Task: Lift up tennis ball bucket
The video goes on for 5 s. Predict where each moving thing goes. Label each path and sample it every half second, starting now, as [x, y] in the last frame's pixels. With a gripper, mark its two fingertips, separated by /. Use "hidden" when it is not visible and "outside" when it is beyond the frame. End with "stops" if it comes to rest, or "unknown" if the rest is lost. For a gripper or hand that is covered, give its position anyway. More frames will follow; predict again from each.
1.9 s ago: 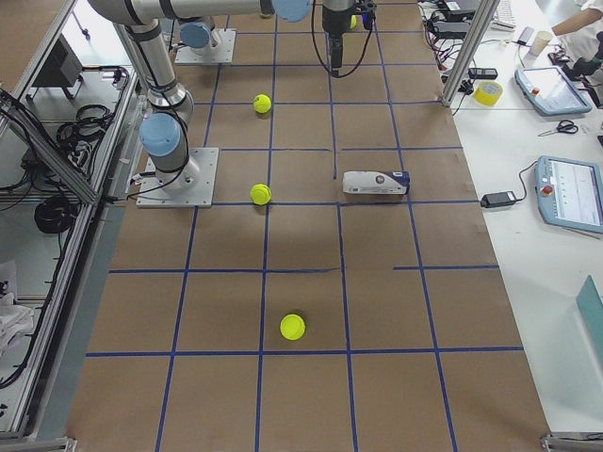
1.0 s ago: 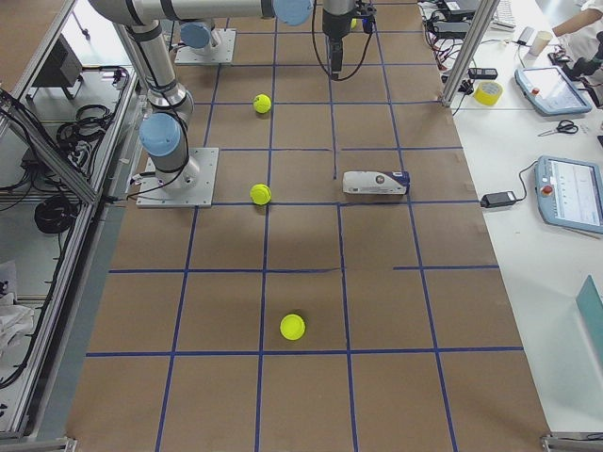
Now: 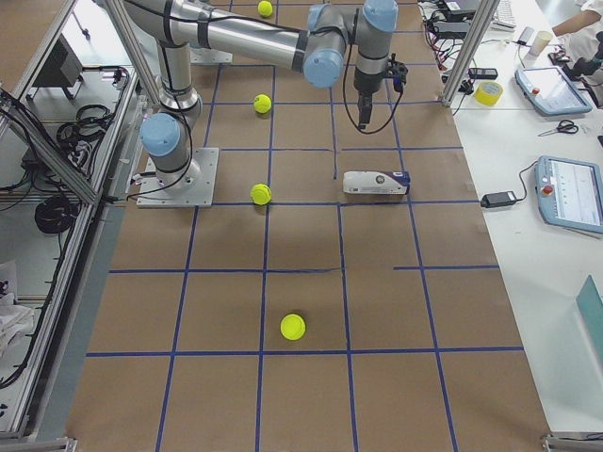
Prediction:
white tennis ball can: [376, 183] [376, 183] [376, 183] [376, 183] [376, 183] [376, 183] [376, 183] [377, 181] [375, 170] [365, 134] [356, 99]
robot's right gripper: [360, 105]/[360, 125] [375, 146]/[376, 167] [379, 164]/[379, 185] [378, 173]/[379, 193] [377, 176]/[377, 196] [376, 176]/[377, 197] [375, 178]/[376, 197] [375, 181]/[376, 196] [377, 173]/[379, 186] [367, 137]/[374, 147] [349, 101]/[361, 107]

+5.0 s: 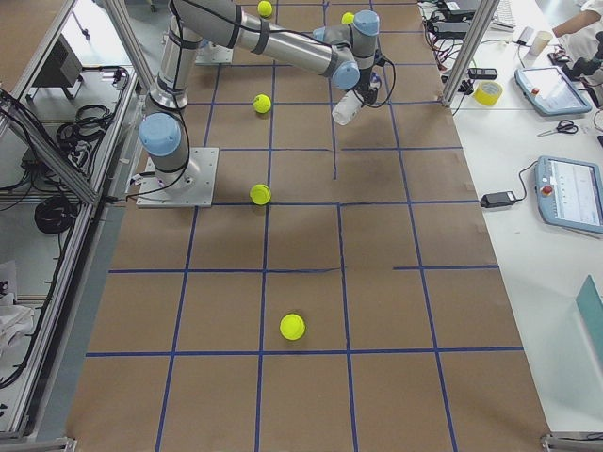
white tennis ball can: [356, 100] [349, 88] [342, 81] [338, 81] [335, 81] stops
robot's right gripper: [350, 102]/[362, 108] [340, 86]/[354, 87] [331, 82]/[345, 79] [328, 84]/[341, 81] [325, 85]/[339, 83] [323, 84]/[337, 83] [320, 83]/[340, 82] [321, 82]/[341, 80] [322, 78]/[343, 77] [325, 75]/[347, 77] [332, 70]/[355, 75]

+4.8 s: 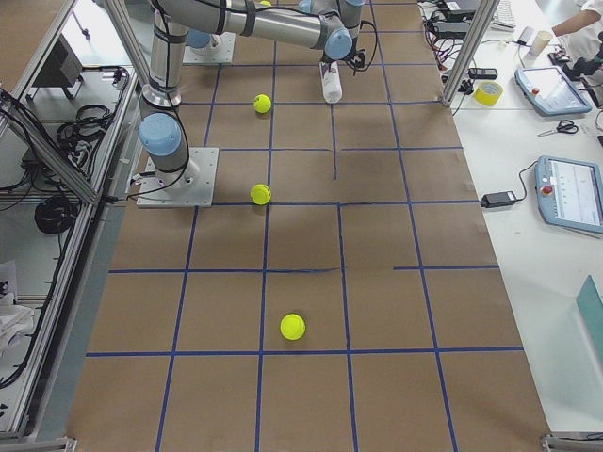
white tennis ball can: [331, 80] [331, 80] [331, 80] [331, 80] [331, 80] [331, 81] [331, 83] [331, 83] [336, 76] [340, 68] [344, 60]
robot's left gripper: outside [321, 7]/[321, 13] [331, 29]/[332, 31] [333, 44]/[333, 45] [332, 53]/[332, 53] [331, 59]/[332, 58] [328, 63]/[329, 61] [328, 65]/[329, 65] [331, 61]/[331, 61] [339, 46]/[339, 46] [348, 29]/[348, 29]
robot's right gripper: [330, 71]/[353, 75] [335, 65]/[358, 74] [326, 51]/[344, 66] [325, 49]/[336, 66] [325, 53]/[328, 71] stops

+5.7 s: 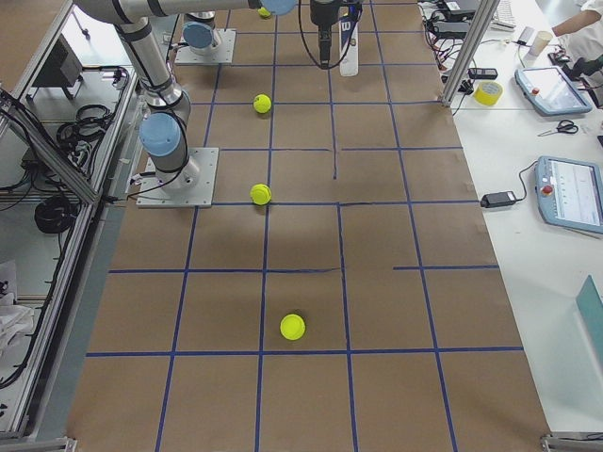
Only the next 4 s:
white tennis ball can: [350, 47] [354, 46] [358, 44] [360, 46] [361, 52] [359, 53] stops
robot's left gripper: [349, 19]/[349, 19] [352, 12]/[352, 12] [358, 17]/[358, 17] [363, 27]/[363, 27] [362, 28]/[361, 31] [363, 15]/[358, 31] [362, 9]/[357, 26] outside/[356, 7] outside

